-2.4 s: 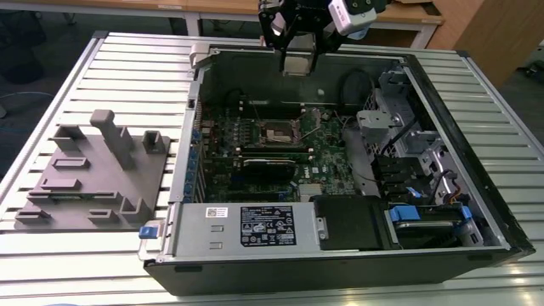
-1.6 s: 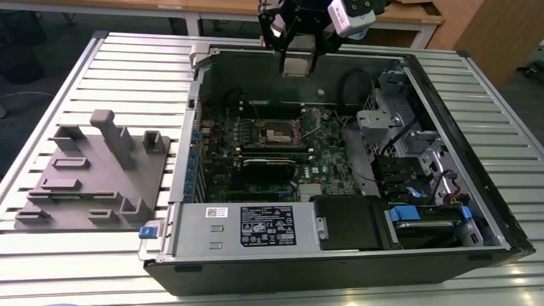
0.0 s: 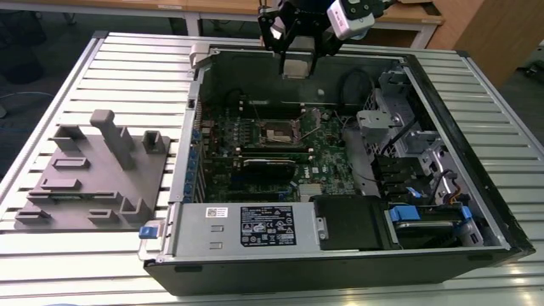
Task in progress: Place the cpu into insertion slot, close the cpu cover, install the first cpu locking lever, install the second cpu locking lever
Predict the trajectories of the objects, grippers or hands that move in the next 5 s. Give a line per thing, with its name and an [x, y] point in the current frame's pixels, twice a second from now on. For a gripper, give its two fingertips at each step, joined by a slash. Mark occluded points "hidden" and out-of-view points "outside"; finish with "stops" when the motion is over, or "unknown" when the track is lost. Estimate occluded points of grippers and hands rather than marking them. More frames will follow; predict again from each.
square silver CPU: [295, 69] [295, 70] [295, 71] [295, 72] [295, 73] [295, 73] [295, 75] [294, 77] [293, 78] [292, 80] [291, 82]
gripper: [308, 73]/[282, 71] [307, 74]/[282, 73] [307, 75]/[282, 74] [307, 76]/[282, 74] [307, 77]/[281, 75] [307, 77]/[281, 75] [307, 79]/[281, 77] [306, 81]/[281, 79] [305, 83]/[280, 81] [304, 84]/[279, 82] [302, 86]/[277, 85]

